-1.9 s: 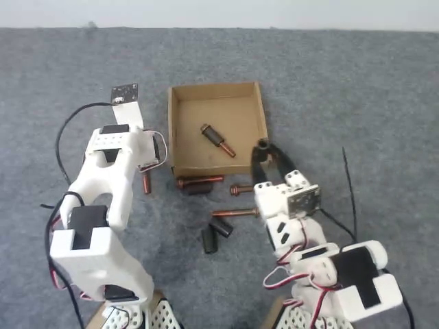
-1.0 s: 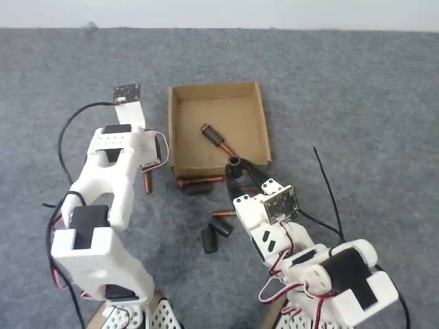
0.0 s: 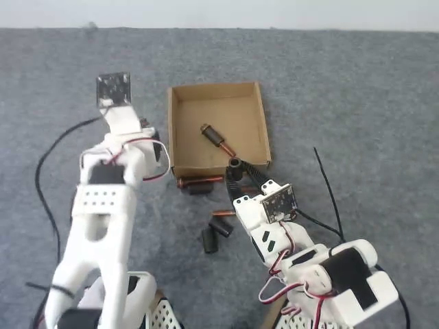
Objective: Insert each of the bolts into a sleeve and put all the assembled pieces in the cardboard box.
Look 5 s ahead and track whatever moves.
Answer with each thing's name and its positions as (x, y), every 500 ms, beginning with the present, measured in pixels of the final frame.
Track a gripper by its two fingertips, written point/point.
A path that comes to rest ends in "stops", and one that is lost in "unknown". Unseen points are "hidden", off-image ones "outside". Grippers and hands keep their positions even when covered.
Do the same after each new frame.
copper bolt: (145, 138) (189, 139) (222, 143) (231, 145) (231, 137) (229, 141) (227, 148) stops
left gripper: (139, 130)/(150, 130) (184, 133)/(194, 134) (217, 138)/(227, 141) (226, 140)/(237, 143) (226, 131)/(237, 134) (224, 136)/(235, 138) (222, 143)/(233, 146) (222, 142)/(234, 144) stops

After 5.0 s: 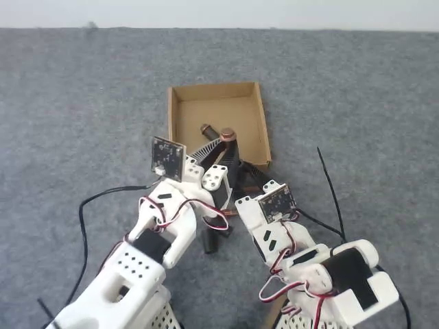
copper bolt: (228, 145) (228, 141) (228, 136) (230, 139) (232, 142) (234, 146) (237, 147) (236, 150) (232, 158) stops
left gripper: (222, 139)/(234, 142) (223, 136)/(234, 138) (223, 131)/(235, 133) (225, 133)/(236, 136) (227, 136)/(238, 138) (229, 140)/(240, 142) (232, 141)/(243, 143) (233, 144)/(243, 146) (225, 149)/(240, 156) (220, 150)/(249, 170) (206, 154)/(248, 176)
right gripper: (230, 168)/(244, 162) (230, 168)/(244, 163) (226, 171)/(240, 165) (227, 171)/(241, 166) (229, 170)/(243, 165) (232, 166)/(246, 162) (233, 166)/(248, 161) (234, 167)/(247, 161) (238, 164)/(249, 158) (246, 158)/(254, 155) (246, 155)/(252, 153)

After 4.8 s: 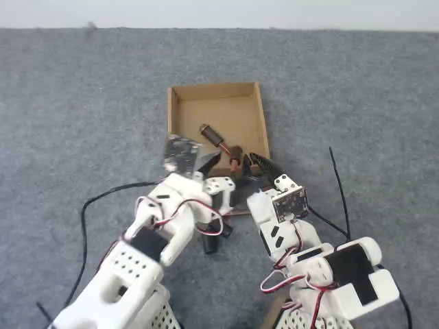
left gripper: (219, 153)/(259, 180) (188, 156)/(231, 172) (157, 159)/(203, 164) (144, 165)/(177, 167) (136, 171)/(153, 172) (131, 170)/(144, 170) (126, 166)/(138, 166) (120, 163)/(131, 162) (114, 160)/(125, 159) (112, 156)/(123, 154) (112, 154)/(122, 152)
right gripper: (246, 156)/(251, 154) (247, 154)/(253, 153) (249, 153)/(255, 152) (252, 151)/(257, 150) (254, 149)/(259, 147) (255, 163)/(262, 160) (256, 181)/(265, 177) (254, 199)/(266, 191) (251, 203)/(266, 191) (238, 213)/(254, 200) (226, 224)/(241, 210)

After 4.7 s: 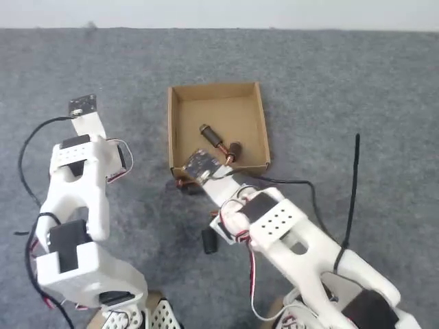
left gripper: (112, 154)/(122, 152) (112, 154)/(122, 152) (112, 154)/(122, 152) (112, 154)/(122, 152) (112, 154)/(122, 152) (114, 154)/(124, 152) (162, 163)/(173, 168) (211, 173)/(221, 184) (233, 188)/(236, 206) (243, 198)/(243, 217) (248, 201)/(248, 218)
right gripper: (228, 221)/(244, 208) (224, 225)/(238, 212) (220, 229)/(232, 216) (216, 232)/(226, 221) (236, 207)/(246, 196) (302, 185)/(316, 182) (324, 184)/(339, 184) (346, 183)/(361, 186) stops

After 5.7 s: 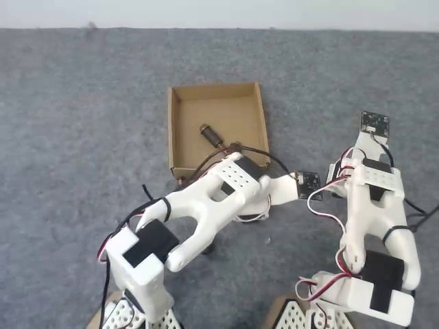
black sleeve: hidden hidden hidden hidden hidden hidden hidden hidden (220, 68) (213, 102) (206, 140)
left gripper: (251, 204)/(252, 219) (250, 207)/(250, 216) (248, 205)/(250, 214) (240, 201)/(243, 210) (191, 160)/(200, 165) (119, 151)/(130, 151) (104, 160)/(114, 158) (104, 160)/(114, 158) (104, 160)/(114, 158) (106, 159)/(116, 157) (110, 156)/(120, 154)
right gripper: (349, 184)/(364, 186) (349, 184)/(364, 186) (349, 184)/(364, 186) (349, 184)/(364, 186) (349, 184)/(364, 186) (338, 162)/(352, 164) (308, 120)/(322, 120) (265, 97)/(279, 95) (221, 74)/(236, 71) (206, 105)/(221, 100) (199, 143)/(213, 136)

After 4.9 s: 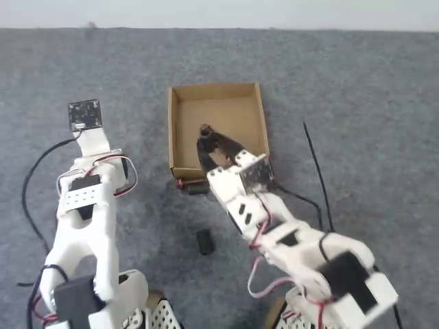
black sleeve: (206, 137) (206, 151) (206, 165) (206, 167) (206, 167) (207, 166) (207, 166) (207, 166) (208, 167) hidden hidden
copper bolt: hidden hidden hidden hidden (165, 121) (182, 126) (186, 130) (186, 130) (190, 131) (194, 134) (198, 136)
left gripper: (108, 157)/(118, 155) (117, 150)/(127, 149) (126, 143)/(137, 143) (140, 122)/(151, 122) (158, 113)/(170, 113) (175, 118)/(187, 120) (178, 122)/(191, 124) (179, 122)/(192, 123) (183, 123)/(196, 124) (187, 126)/(200, 127) (192, 129)/(204, 130)
right gripper: (199, 141)/(213, 134) (199, 154)/(213, 147) (199, 167)/(213, 160) (199, 169)/(213, 162) (199, 169)/(214, 161) (200, 169)/(214, 161) (200, 169)/(215, 161) (201, 169)/(215, 162) (201, 170)/(215, 163) (201, 171)/(215, 165) (200, 173)/(214, 167)

